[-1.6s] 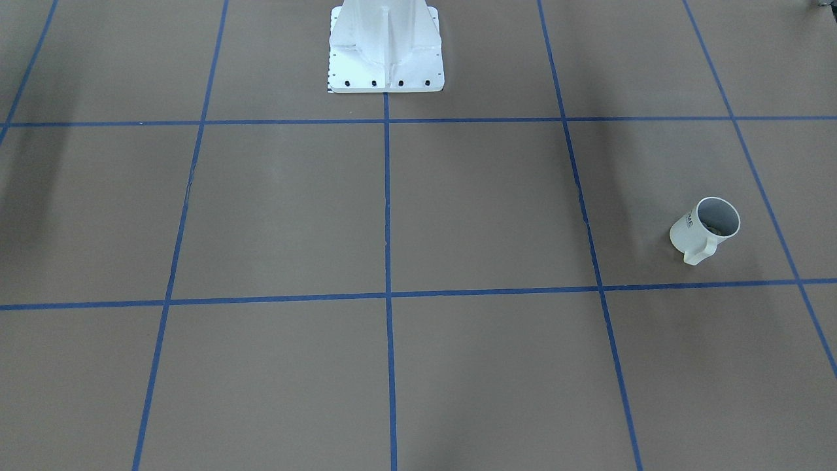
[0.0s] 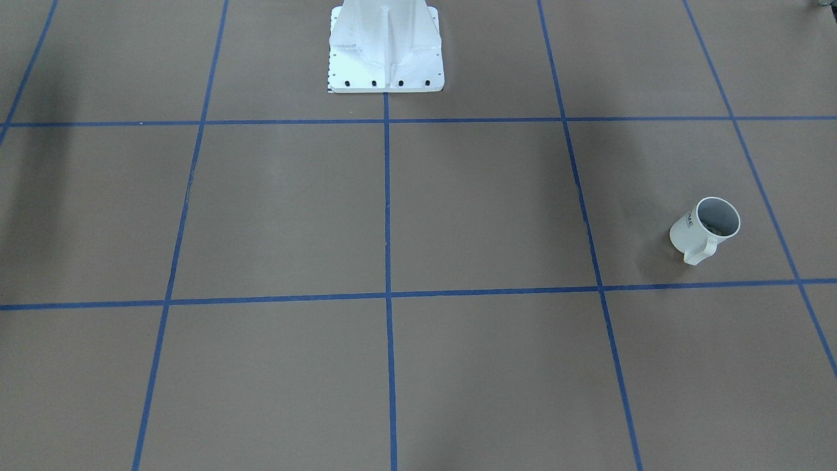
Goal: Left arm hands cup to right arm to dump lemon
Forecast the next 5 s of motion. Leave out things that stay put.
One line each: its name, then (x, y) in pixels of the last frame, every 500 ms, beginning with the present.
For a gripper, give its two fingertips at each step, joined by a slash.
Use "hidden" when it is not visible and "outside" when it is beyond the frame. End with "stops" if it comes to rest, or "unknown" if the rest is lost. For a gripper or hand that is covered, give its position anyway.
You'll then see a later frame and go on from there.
white mug: (704, 229) (704, 229) (704, 229) (704, 229) (704, 229) (704, 228) (705, 227) (685, 228) (658, 230) (606, 235) (525, 243)
robot's left gripper: outside outside outside/(816, 178) (807, 210)/(757, 201) (771, 227)/(725, 221) (750, 224)/(727, 220) (737, 222)/(736, 222) (725, 213)/(724, 212) (703, 212)/(702, 212) (658, 229)/(656, 229) (571, 230)/(570, 230)
robot's right gripper: outside outside outside (5, 176)/outside (35, 179)/outside (36, 179)/outside (36, 179)/outside (41, 179)/outside (78, 189)/(14, 226) (156, 216)/(97, 259) (270, 228)/(220, 267)

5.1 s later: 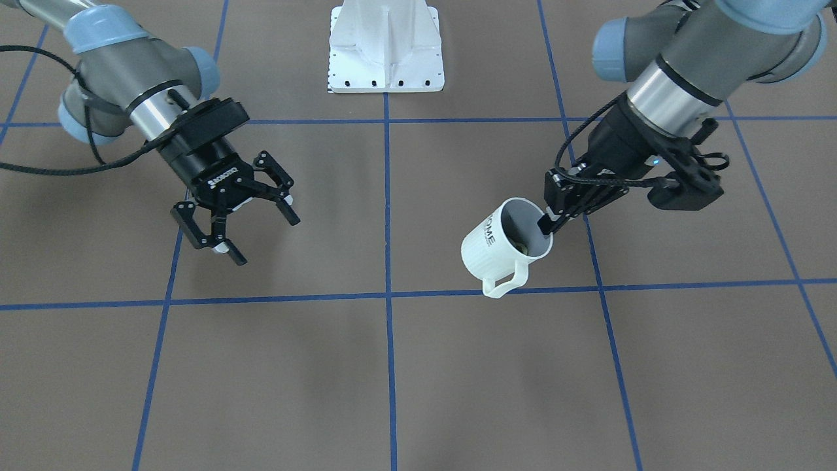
white mug: (505, 245) (463, 246) (422, 247) (385, 247) (369, 236) (356, 226) (347, 217) (342, 212) (338, 209) stops
yellow-green lemon slices: (513, 246) (471, 246) (430, 247) (393, 246) (376, 236) (363, 226) (354, 217) (349, 212) (344, 209) stops
robot's left gripper: (548, 231)/(546, 231) (483, 240)/(481, 240) (450, 234)/(448, 234) (417, 220)/(416, 221) (401, 210)/(400, 211) (388, 201)/(387, 202) (380, 193)/(379, 193) (375, 188)/(374, 189) (370, 184)/(368, 185) stops
robot's right gripper: (294, 226)/(244, 263) (353, 209)/(301, 235) (354, 208)/(300, 231) (361, 204)/(308, 225) (362, 203)/(310, 220) stops

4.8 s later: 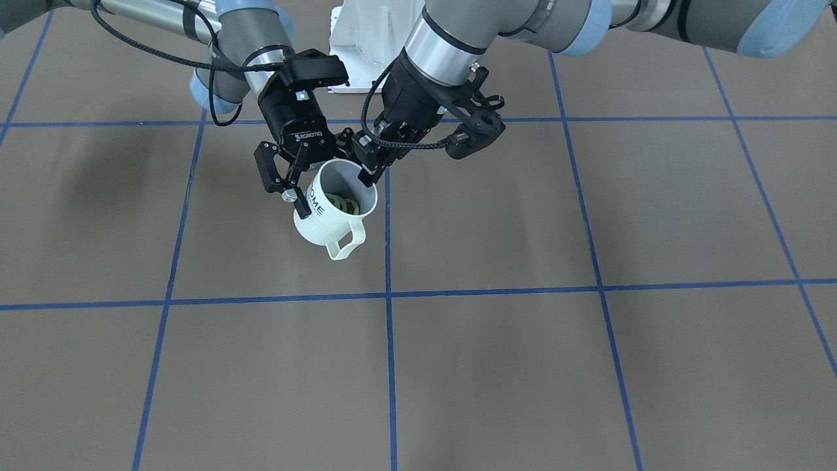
white mug: (335, 205) (333, 202) (331, 198) (328, 196) (325, 196) (309, 195) (232, 190) hidden hidden hidden hidden
yellow-green lemon slices: (340, 205) (338, 202) (336, 199) (333, 197) (330, 197) (314, 196) (235, 193) hidden hidden hidden hidden
robot's left gripper: (367, 181)/(365, 182) (366, 179)/(365, 179) (361, 172)/(359, 173) (363, 166)/(353, 169) (397, 139)/(354, 145) (494, 145)/(446, 148) (590, 175)/(537, 175) (636, 187)/(581, 183) (668, 193)/(611, 186) stops
robot's right gripper: (362, 201)/(310, 216) (358, 205)/(305, 218) (358, 206)/(304, 219) (359, 206)/(311, 219) (360, 204)/(313, 217) (345, 209)/(293, 223) (279, 209)/(215, 221) (174, 186)/(105, 198) (78, 168)/(17, 184) outside outside

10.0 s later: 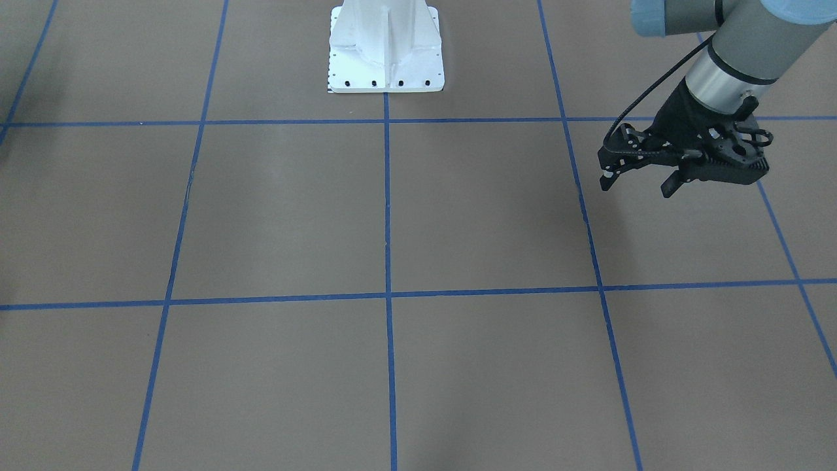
white mug: hidden hidden hidden hidden hidden (238, 282) (291, 269) (341, 256) (370, 247) (375, 243) (378, 241)
robot's left gripper: (661, 194)/(605, 187) (661, 195)/(605, 188) (659, 199)/(604, 193) (655, 199)/(599, 194) (598, 194)/(543, 193) (530, 224)/(481, 225) (479, 226)/(429, 229) (456, 218)/(406, 225) (441, 215)/(395, 224) (431, 215)/(393, 222) (420, 217)/(387, 222)
robot's right gripper: outside outside outside (20, 260)/outside (173, 290)/(112, 320) (269, 288)/(215, 313) (325, 274)/(277, 294) (366, 266)/(320, 282) (394, 256)/(349, 270) (404, 249)/(357, 264) (404, 249)/(357, 264)

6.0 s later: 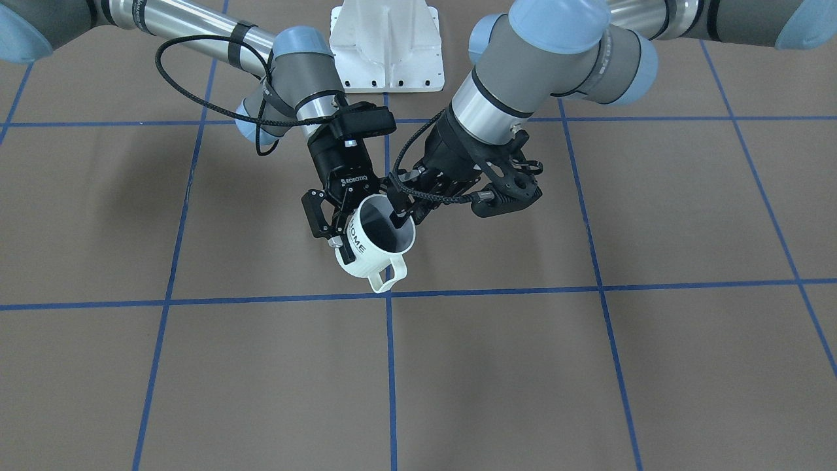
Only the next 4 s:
white mug: (375, 239) (375, 239) (375, 239) (375, 239) (375, 239) (375, 239) (376, 240) (377, 241) (392, 249)
robot's left gripper: (412, 220)/(394, 223) (411, 221)/(396, 223) (405, 223)/(403, 224) (406, 224)/(404, 224) (406, 225)/(404, 225) (406, 225)/(404, 225) (407, 225)/(405, 225) (407, 225)/(405, 225) (418, 232)/(416, 232)
robot's right gripper: (400, 248)/(354, 263) (400, 248)/(354, 263) (401, 247)/(355, 262) (401, 242)/(348, 258) (396, 231)/(343, 245) (389, 202)/(338, 213) (383, 167)/(331, 175) (368, 158)/(314, 164) (350, 168)/(291, 177)

